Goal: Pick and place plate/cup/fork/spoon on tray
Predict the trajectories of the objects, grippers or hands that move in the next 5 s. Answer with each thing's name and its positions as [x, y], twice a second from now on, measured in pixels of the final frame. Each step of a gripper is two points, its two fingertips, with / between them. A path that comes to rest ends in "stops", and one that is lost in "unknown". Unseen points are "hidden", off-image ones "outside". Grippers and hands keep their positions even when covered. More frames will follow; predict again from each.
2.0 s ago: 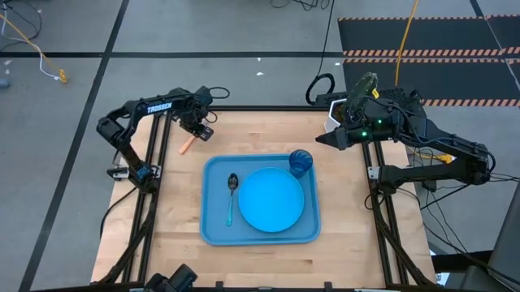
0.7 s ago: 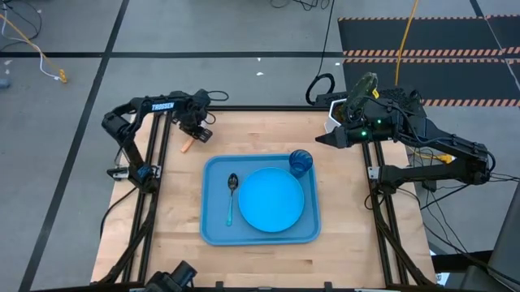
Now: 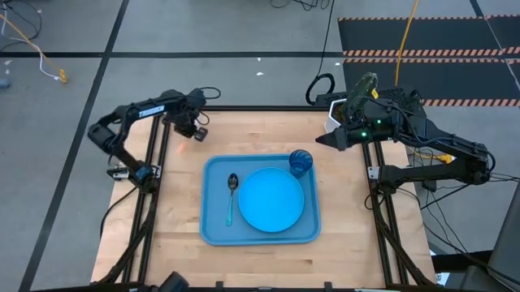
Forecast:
fork with orange handle: [192, 134] [197, 154] [208, 184] [214, 193] [219, 196] stops
robot's left gripper: [187, 137]/[189, 137] [196, 155]/[198, 155] [206, 185]/[208, 185] [213, 195]/[215, 195] [218, 199]/[220, 199] [217, 201]/[219, 201] [216, 201]/[220, 201] [214, 199]/[222, 199] [215, 194]/[223, 194] [221, 176]/[229, 177] [238, 153]/[245, 158]
robot's right gripper: [316, 139]/[319, 137] [319, 149]/[320, 146] [335, 162]/[335, 157] [339, 162]/[338, 158] [339, 162]/[339, 158] [339, 162]/[339, 158] [339, 162]/[339, 158] [339, 162]/[339, 158] [339, 162]/[339, 158] [338, 161]/[338, 157] [338, 161]/[343, 157]

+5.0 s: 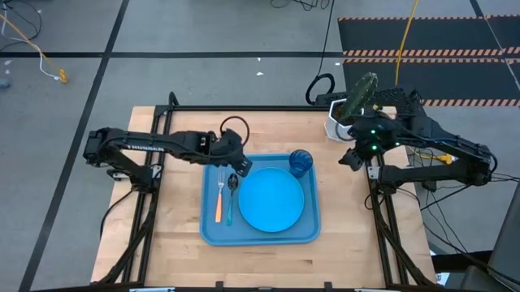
robot's left gripper: [238, 153]/[245, 158] [232, 140]/[238, 146] [232, 135]/[237, 141] [230, 146]/[237, 151] [228, 155]/[233, 161] [228, 158]/[233, 164] [228, 164]/[233, 171] stops
robot's right gripper: [338, 161]/[343, 157] [320, 175]/[325, 172] [319, 197]/[326, 196] [305, 199]/[313, 199] [302, 210]/[309, 210] [296, 210]/[300, 211] [297, 218]/[300, 218] [301, 221]/[301, 221] [305, 216]/[305, 216] [296, 215]/[296, 215] [293, 209]/[293, 209]

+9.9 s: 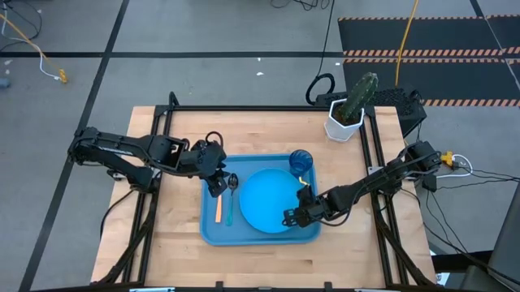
robot's left gripper: [225, 166]/[229, 174] [225, 166]/[229, 174] [225, 166]/[229, 174] [225, 166]/[229, 174] [225, 166]/[229, 174] [225, 166]/[229, 174] [225, 166]/[229, 174] [209, 164]/[213, 171] [202, 182]/[207, 189] [196, 194]/[202, 199] [200, 195]/[202, 197]
robot's right gripper: [293, 219]/[293, 219] [294, 225]/[294, 225] [290, 219]/[290, 219] [315, 199]/[315, 199] [310, 203]/[310, 203] [305, 208]/[305, 208] [306, 216]/[306, 216] [314, 215]/[314, 215] [318, 213]/[318, 213] [323, 214]/[323, 214] [322, 214]/[324, 214]

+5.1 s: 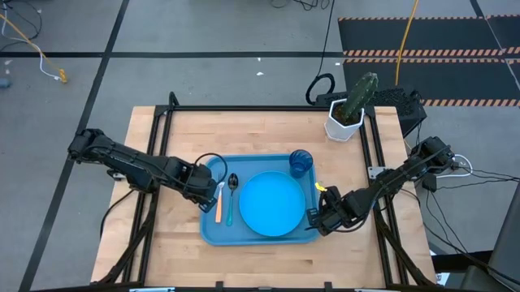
robot's left gripper: [201, 196]/[201, 196] [195, 204]/[195, 204] [197, 211]/[197, 211] [197, 209]/[197, 209] [200, 210]/[201, 210] [197, 208]/[197, 208] [199, 209]/[199, 209] [202, 203]/[202, 203] [204, 202]/[204, 202] [204, 204]/[204, 204] [199, 204]/[200, 205]

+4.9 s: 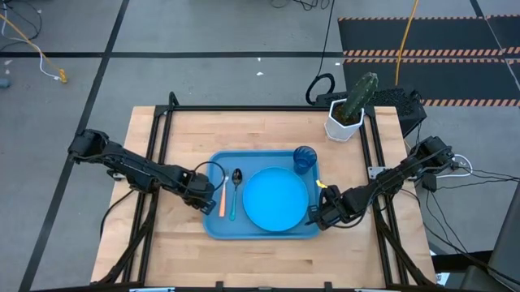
robot's left gripper: [201, 204]/[202, 205] [196, 203]/[198, 204] [200, 193]/[201, 193] [214, 161]/[214, 163] [214, 158]/[215, 160] [207, 140]/[207, 142] [209, 142]/[210, 144] [209, 152]/[208, 154] [208, 165]/[208, 168] [188, 166]/[187, 168] [188, 170]/[188, 173]
robot's right gripper: [323, 213]/[323, 213] [325, 212]/[325, 212] [335, 204]/[335, 204] [333, 194]/[333, 194] [326, 197]/[326, 197] [315, 199]/[315, 199] [316, 193]/[316, 193] [310, 193]/[310, 193] [309, 182]/[309, 182] [324, 190]/[324, 190] [331, 191]/[331, 191]

